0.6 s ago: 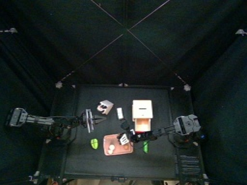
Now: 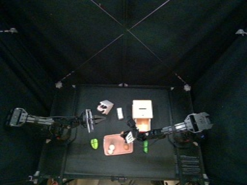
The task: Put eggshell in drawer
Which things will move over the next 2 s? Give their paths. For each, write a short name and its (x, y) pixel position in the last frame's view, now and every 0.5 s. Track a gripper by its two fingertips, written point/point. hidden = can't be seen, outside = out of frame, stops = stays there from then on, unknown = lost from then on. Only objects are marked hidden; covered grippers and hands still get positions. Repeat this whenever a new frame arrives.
brown eggshell: (123, 134) (140, 128) (142, 127) stops
right gripper: (120, 136)/(124, 132) (136, 129)/(140, 126) (138, 128)/(142, 125) stops

